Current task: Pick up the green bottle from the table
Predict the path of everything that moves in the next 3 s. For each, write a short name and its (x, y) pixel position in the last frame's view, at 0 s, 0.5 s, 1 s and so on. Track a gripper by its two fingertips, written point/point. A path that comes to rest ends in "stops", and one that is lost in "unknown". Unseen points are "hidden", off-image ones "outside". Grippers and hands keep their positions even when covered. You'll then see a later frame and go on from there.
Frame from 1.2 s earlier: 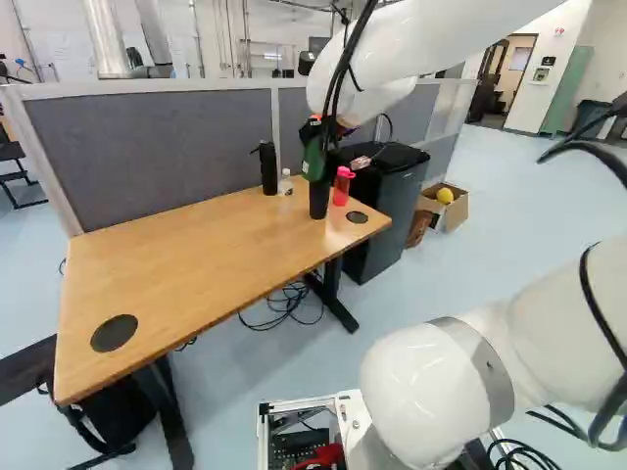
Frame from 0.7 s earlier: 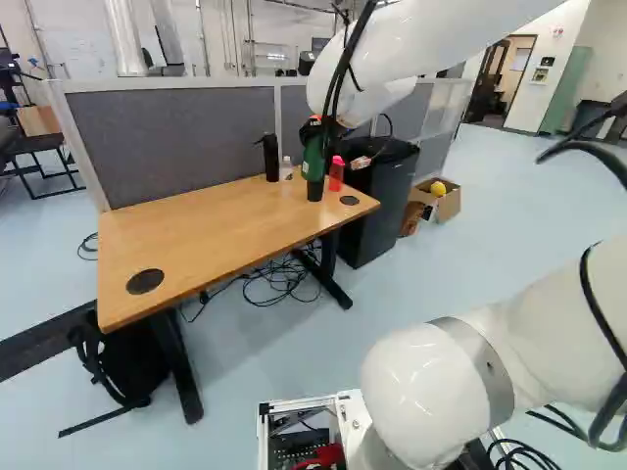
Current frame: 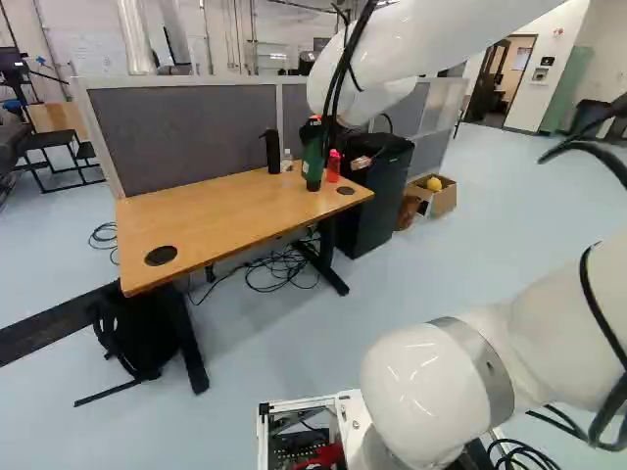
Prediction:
green bottle: (315, 153) (315, 153) (315, 156) (317, 165) (321, 176) (328, 192) (335, 207)
robot's right gripper: (307, 145)/(328, 144) (307, 145)/(328, 144) (308, 147)/(328, 146) (310, 154)/(330, 153) (315, 168)/(334, 167) (322, 186)/(342, 185) (329, 201)/(348, 200)

